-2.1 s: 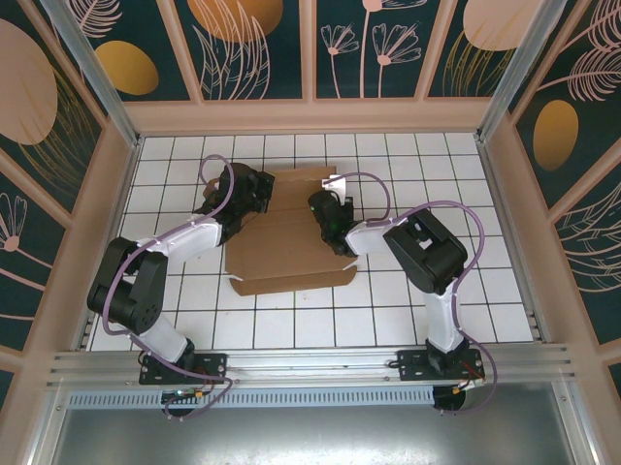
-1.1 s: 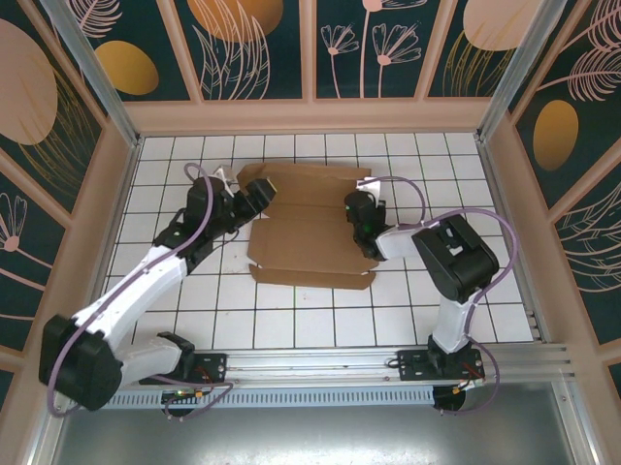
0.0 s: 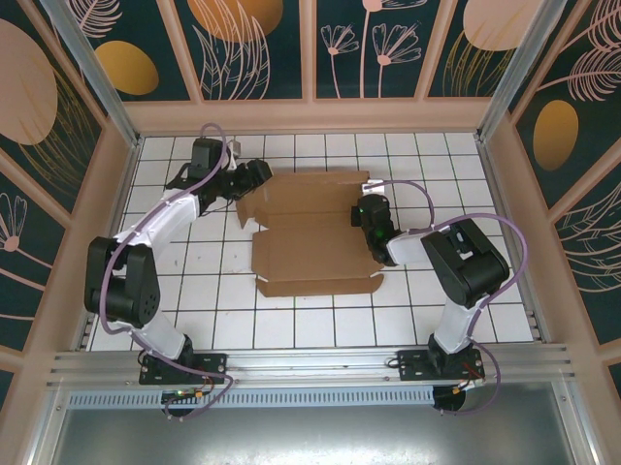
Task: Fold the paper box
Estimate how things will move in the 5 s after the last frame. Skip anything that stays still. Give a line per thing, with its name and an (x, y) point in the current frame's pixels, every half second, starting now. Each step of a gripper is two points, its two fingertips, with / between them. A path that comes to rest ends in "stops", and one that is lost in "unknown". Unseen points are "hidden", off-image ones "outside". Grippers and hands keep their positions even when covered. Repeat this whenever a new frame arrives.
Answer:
robot's left gripper: (255, 183)/(270, 173) (258, 184)/(268, 176) (265, 213)/(266, 212) (251, 217)/(260, 213) (232, 178)/(239, 176) (216, 203)/(224, 202) (238, 203)/(247, 203) (243, 204)/(252, 204) (247, 210)/(258, 211) (254, 201)/(267, 203) (249, 194)/(254, 195)

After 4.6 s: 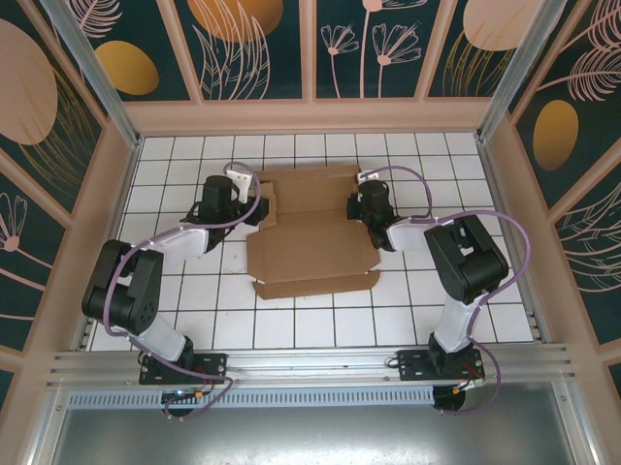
brown cardboard box: (311, 232) (304, 233) (302, 233) (296, 233) (307, 233) (307, 231) (301, 228) (303, 228) (306, 229) stops
robot's left gripper: (255, 199)/(267, 202) (247, 193)/(257, 195) (253, 189)/(256, 189) (246, 188)/(248, 188) (244, 197)/(255, 196) (245, 200)/(258, 200) (254, 195)/(254, 195) (243, 200)/(254, 199) (242, 197)/(253, 196) (234, 169)/(253, 165) (245, 182)/(257, 177)

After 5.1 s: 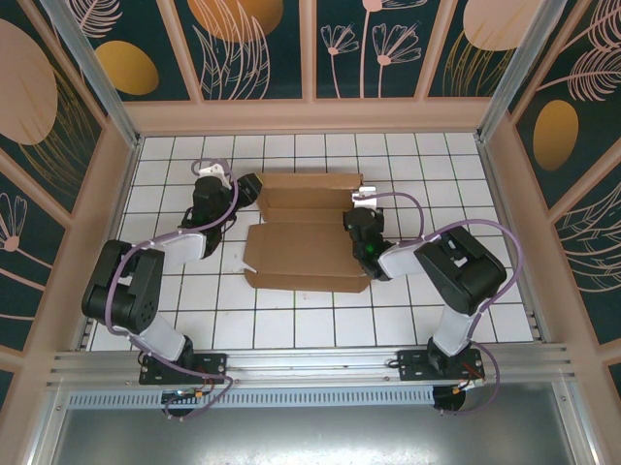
brown cardboard box: (309, 233) (309, 234) (310, 235) (310, 234) (310, 234) (310, 233) (317, 219) (330, 191) (325, 185) (315, 185) (317, 190)
robot's left gripper: (247, 182)/(256, 177) (254, 178)/(259, 175) (258, 176)/(263, 173) (257, 176)/(263, 173) (226, 163)/(240, 156) (217, 184)/(232, 177) (217, 178)/(232, 171) (217, 153)/(231, 147) (214, 151)/(228, 145) (217, 173)/(232, 165) (219, 190)/(234, 183)
robot's right gripper: (363, 199)/(364, 199) (347, 199)/(378, 196) (370, 166)/(387, 167) (363, 183)/(375, 185) (336, 194)/(359, 184) (312, 199)/(327, 176) (331, 167)/(344, 156) (369, 165)/(382, 165) (331, 232)/(351, 233) (355, 188)/(377, 187) (360, 205)/(376, 203)

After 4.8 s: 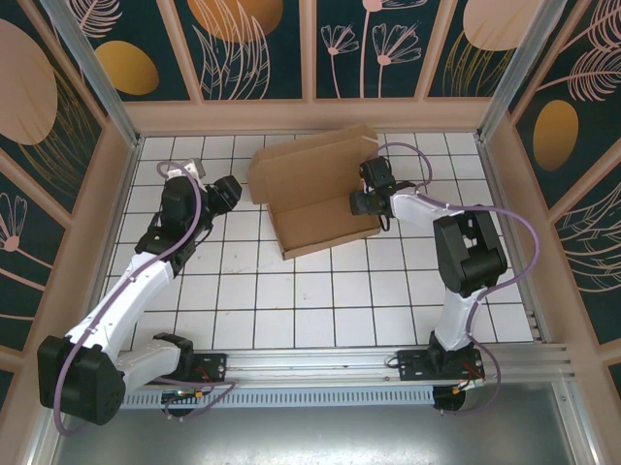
brown cardboard box: (317, 190) (317, 190) (316, 184) (321, 186) (321, 187) (321, 187) (321, 184) (309, 187) (306, 194) (309, 201) (312, 209)
robot's left gripper: (218, 188)/(234, 180) (219, 191)/(234, 184) (218, 190)/(233, 183) (218, 187)/(235, 182) (224, 172)/(248, 175) (230, 158)/(253, 169) (252, 160)/(262, 166) (253, 165)/(253, 165) (255, 176)/(258, 176) (255, 181)/(258, 180) (249, 182)/(268, 184)
robot's right gripper: (358, 204)/(378, 201) (364, 204)/(373, 202) (369, 204)/(371, 203) (365, 203)/(384, 199) (366, 181)/(383, 169) (381, 165)/(396, 152) (378, 153)/(384, 146) (366, 166)/(367, 166) (355, 177)/(355, 177) (355, 177)/(355, 177) (365, 182)/(380, 179)

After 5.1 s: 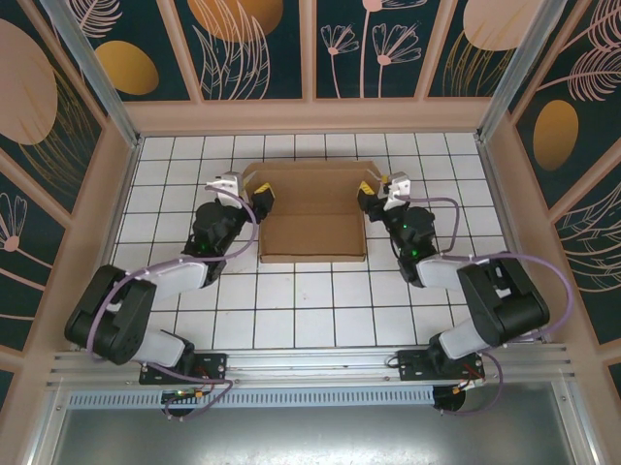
robot's left gripper: (246, 181)/(267, 185) (231, 171)/(252, 179) (232, 173)/(252, 181) (229, 172)/(248, 179) (242, 171)/(255, 176) (248, 175)/(254, 177) (242, 176)/(252, 181) (244, 180)/(252, 183) (246, 180)/(252, 183) (252, 184)/(253, 184) (255, 181)/(255, 181)
robot's right gripper: (364, 182)/(382, 177) (367, 176)/(383, 165) (372, 178)/(390, 167) (377, 175)/(394, 164) (367, 175)/(377, 168) (363, 180)/(369, 175) (366, 182)/(372, 177) (367, 185)/(374, 179) (368, 188)/(376, 181) (365, 188)/(365, 188) (360, 181)/(360, 181)

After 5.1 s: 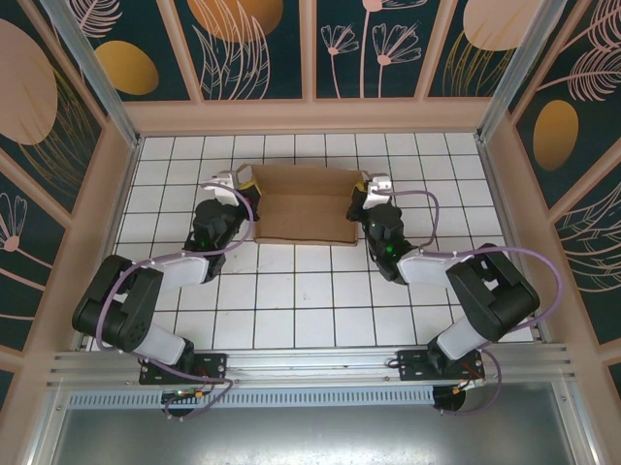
brown cardboard box: (306, 204) (304, 219) (305, 221) (305, 224) (305, 226) (305, 225) (304, 223) (302, 220) (305, 221) (312, 226) (316, 228)
robot's left gripper: (255, 183)/(255, 183) (255, 200)/(255, 200) (256, 198)/(256, 198) (256, 204)/(256, 204) (252, 217)/(252, 217) (248, 228)/(248, 228) (249, 229)/(249, 229) (250, 234)/(256, 233) (222, 243)/(238, 236) (189, 220)/(219, 205) (250, 196)/(264, 194)
robot's right gripper: (360, 184)/(360, 184) (358, 199)/(358, 199) (356, 188)/(356, 188) (358, 200)/(358, 200) (359, 213)/(359, 213) (357, 236)/(367, 235) (375, 211)/(388, 211) (320, 202)/(326, 201) (324, 217)/(330, 217) (326, 217)/(331, 216) (345, 198)/(345, 198)

